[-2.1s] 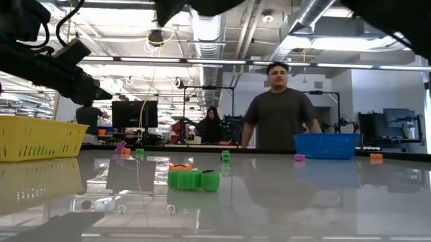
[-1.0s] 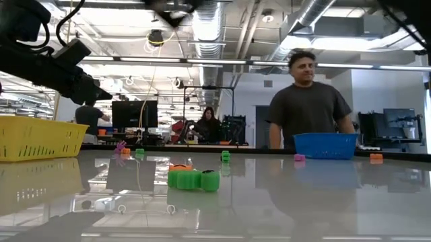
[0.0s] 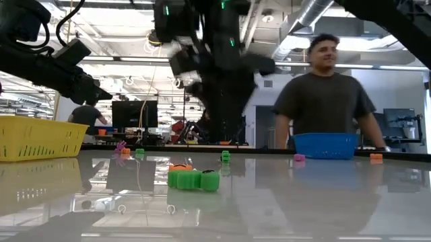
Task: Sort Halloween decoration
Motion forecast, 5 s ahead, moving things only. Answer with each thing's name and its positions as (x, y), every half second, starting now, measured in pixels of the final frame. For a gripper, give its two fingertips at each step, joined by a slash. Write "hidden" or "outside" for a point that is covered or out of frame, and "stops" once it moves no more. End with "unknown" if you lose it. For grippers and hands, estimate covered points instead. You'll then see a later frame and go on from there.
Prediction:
green Halloween toy: (226, 157) (226, 157) (226, 157) (227, 158) (204, 156) (102, 95) (15, 50) (18, 91) hidden hidden hidden
robot's right gripper: (236, 131)/(221, 132) (232, 151)/(213, 149) (244, 168)/(225, 165) (237, 170)/(223, 168) (213, 164)/(210, 163) (74, 73)/(75, 71) outside/(3, 41) (7, 74)/(20, 75) (38, 51)/(54, 56) (199, 44)/(194, 51) (209, 53)/(210, 62)

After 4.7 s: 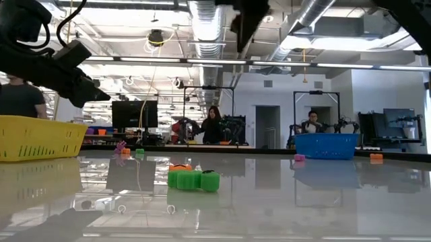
orange Halloween toy: (125, 151) (125, 151) (125, 151) (125, 151) (125, 151) (125, 150) (125, 149) (133, 131) (156, 116) (226, 134) (297, 152)
purple Halloween toy: (120, 147) (120, 147) (120, 147) (120, 147) (116, 148) (109, 149) (105, 150) stops
robot's right gripper: (244, 45)/(239, 53) (165, 69)/(169, 80) (119, 124)/(130, 130) (116, 131)/(127, 133) (118, 140)/(127, 141) (124, 151)/(130, 151) (126, 149)/(127, 149) (128, 135)/(128, 135) (156, 94)/(156, 94) (311, 10)/(310, 10) (344, 52)/(344, 52)

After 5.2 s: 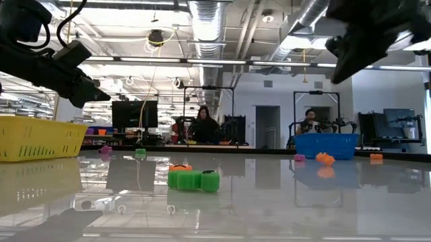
orange Halloween toy: (325, 159) (319, 161) (319, 161) (319, 162) (319, 162) (319, 162) hidden hidden (92, 43) hidden hidden
robot's left gripper: (111, 97)/(111, 97) (111, 97)/(111, 97) (111, 97)/(111, 97) (111, 97)/(112, 97) (120, 94)/(120, 94) (118, 95)/(118, 94) (116, 87)/(116, 86) (117, 86)/(116, 85) (116, 90)/(115, 90) stops
robot's right gripper: (332, 82)/(332, 82) (323, 114)/(320, 116) (314, 127)/(313, 129) (319, 122)/(323, 124) (303, 145)/(311, 145) (304, 168)/(313, 166) (304, 164)/(307, 163) (181, 81)/(183, 84) outside outside outside

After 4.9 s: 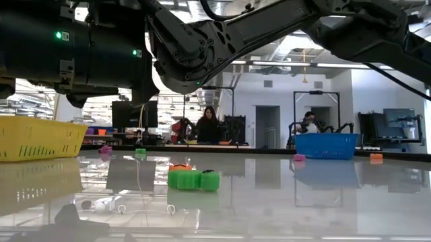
purple Halloween toy: (105, 150) (105, 150) (105, 150) (105, 150) (105, 150) (105, 150) (105, 150) (105, 150) (105, 150) (105, 150) (117, 146)
robot's left gripper: (116, 92)/(116, 91) (116, 91)/(116, 91) (116, 92)/(116, 91) (116, 92)/(115, 91) (116, 88)/(115, 87) (130, 96)/(130, 95) (155, 98)/(156, 97) (120, 133)/(123, 134) (113, 145)/(114, 147) (108, 155)/(107, 157) (118, 153)/(118, 153)
robot's right gripper: outside outside (141, 37)/(138, 50) (275, 84)/(270, 87) (333, 113)/(333, 113) (343, 118)/(347, 117) (350, 117)/(354, 115) (329, 113)/(331, 111) stops

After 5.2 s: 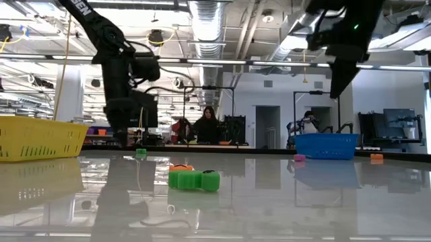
purple Halloween toy: (124, 143) (209, 130) (295, 117) hidden hidden hidden hidden hidden hidden hidden hidden
robot's left gripper: (129, 147)/(129, 147) (235, 101)/(235, 101) (312, 105)/(312, 105) (325, 116)/(326, 115) (319, 118)/(325, 113) (256, 75)/(257, 70) (198, 55)/(195, 46) (156, 51)/(153, 43) (144, 46)/(137, 35) (134, 35)/(122, 21) (130, 30)/(116, 16)
robot's right gripper: (333, 99)/(335, 98) (332, 90)/(335, 89) (336, 93)/(341, 93) (336, 97)/(341, 96) (337, 98)/(342, 98) (335, 101)/(339, 101) (312, 108)/(312, 108) (294, 110)/(296, 113) (251, 115)/(246, 121) (174, 123)/(179, 136) (200, 134)/(211, 140)

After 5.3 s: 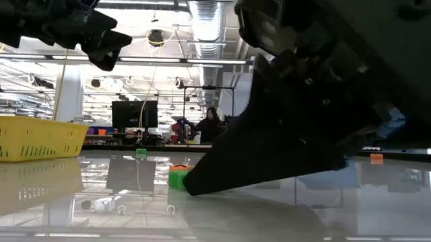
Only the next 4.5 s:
green Halloween toy: (193, 179) (190, 179) (166, 106) (148, 60) (144, 54) (143, 54) (143, 55) (136, 60) (100, 83) (57, 111)
robot's left gripper: (129, 34)/(115, 21) (128, 39)/(114, 26) (123, 41)/(109, 26) (134, 74)/(133, 54) (146, 57)/(143, 35) (146, 57)/(143, 36) (146, 50)/(145, 48) (149, 52)/(149, 50) (92, 86)/(92, 86) (51, 111)/(49, 108)
robot's right gripper: (193, 186)/(207, 180) (202, 183)/(205, 181) (174, 84)/(177, 86) (150, 55)/(152, 54) (150, 56)/(152, 54) (151, 58)/(153, 57) (151, 58)/(153, 57) (148, 53)/(156, 48) (251, 78)/(244, 84) outside/(428, 87)

